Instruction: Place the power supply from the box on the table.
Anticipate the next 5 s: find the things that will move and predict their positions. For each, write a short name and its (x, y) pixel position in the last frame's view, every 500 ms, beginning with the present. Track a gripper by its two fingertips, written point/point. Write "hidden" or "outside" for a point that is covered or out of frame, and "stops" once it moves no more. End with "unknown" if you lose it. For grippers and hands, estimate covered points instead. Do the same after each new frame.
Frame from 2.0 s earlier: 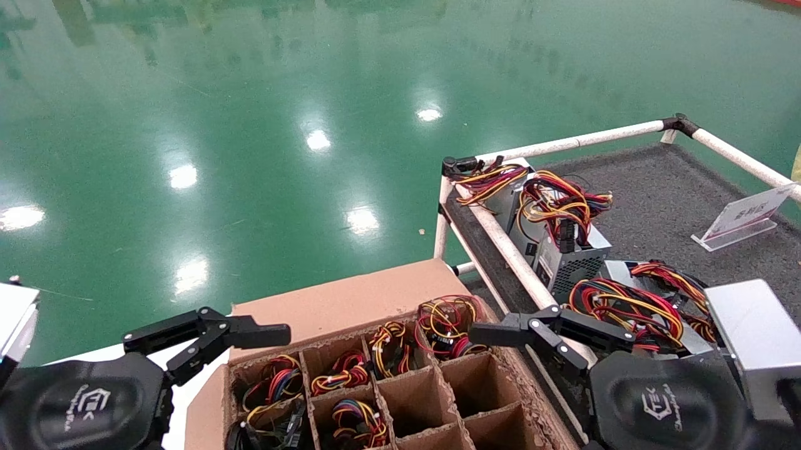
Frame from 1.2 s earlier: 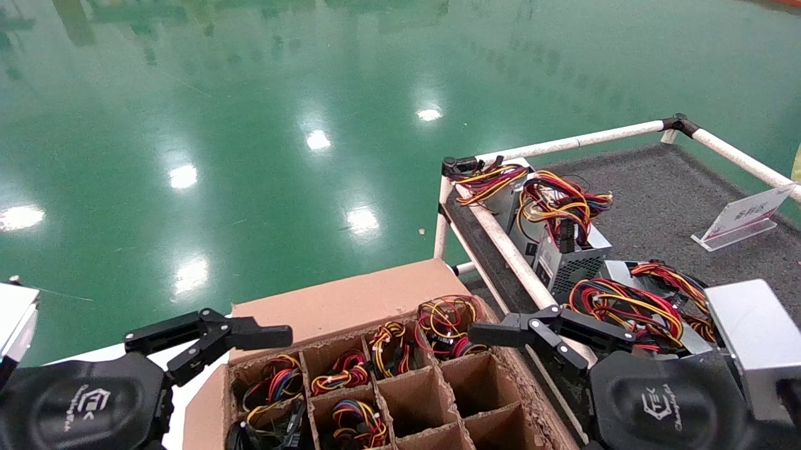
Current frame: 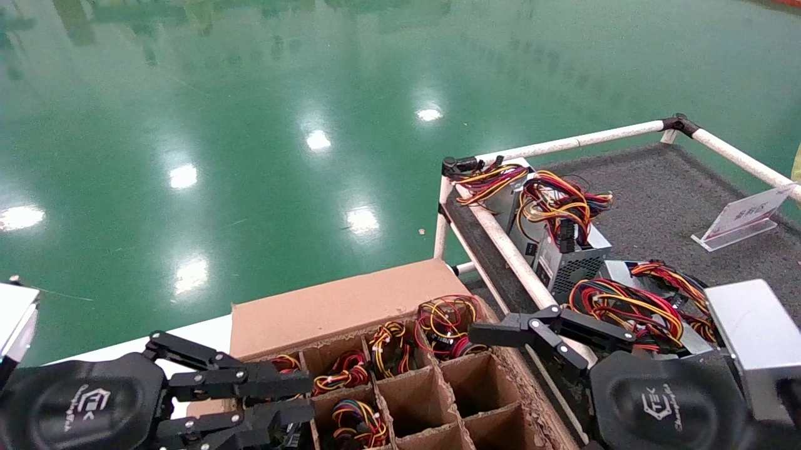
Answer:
left gripper: (312, 381)/(313, 411) (312, 388)/(313, 403) (311, 378)/(314, 414) (306, 363)/(312, 429) (299, 351)/(307, 438) (292, 339)/(303, 447) stops
right gripper: (471, 333)/(466, 449) (471, 333)/(466, 449) (455, 376)/(451, 449) outside outside outside outside outside outside outside outside

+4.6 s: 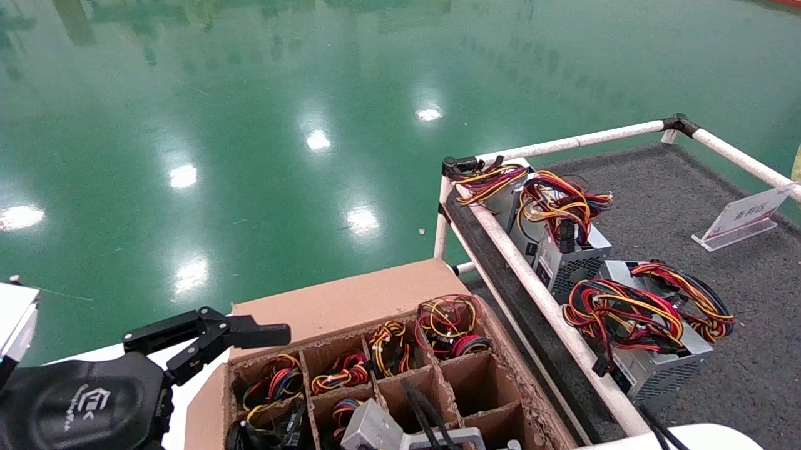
grey power supply with colored cables: hidden hidden (288, 447) (323, 423) (455, 230) (552, 144) (604, 108) (617, 116) (620, 148) (623, 179) (600, 185)
right gripper: outside outside (264, 434)/(272, 421) (329, 328)/(340, 314) (477, 91)/(490, 76) (588, 3)/(600, 0) (646, 0)/(658, 0) (662, 23)/(673, 21) (656, 61)/(666, 57) (650, 99)/(660, 93) (624, 107)/(633, 101)

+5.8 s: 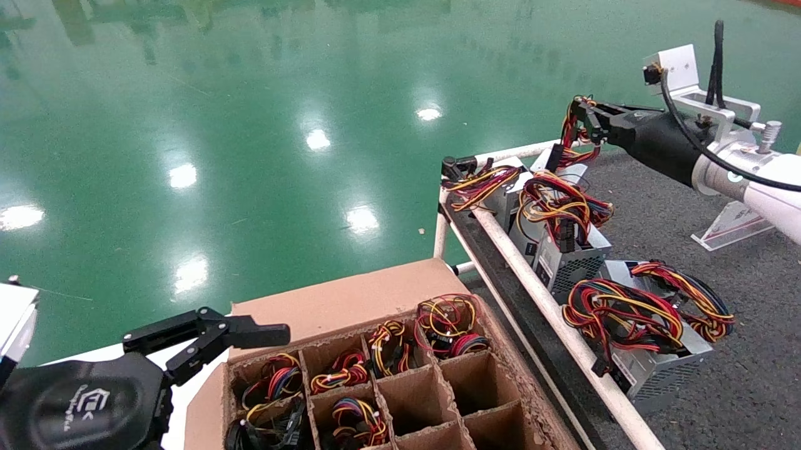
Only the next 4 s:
right gripper: (574, 108)/(583, 103) (595, 126)/(602, 121) (591, 130)/(608, 125) (581, 133)/(620, 124) (567, 130)/(618, 117) (543, 142)/(595, 119) (514, 204)/(551, 204) (485, 293)/(502, 341) (462, 364)/(463, 449)

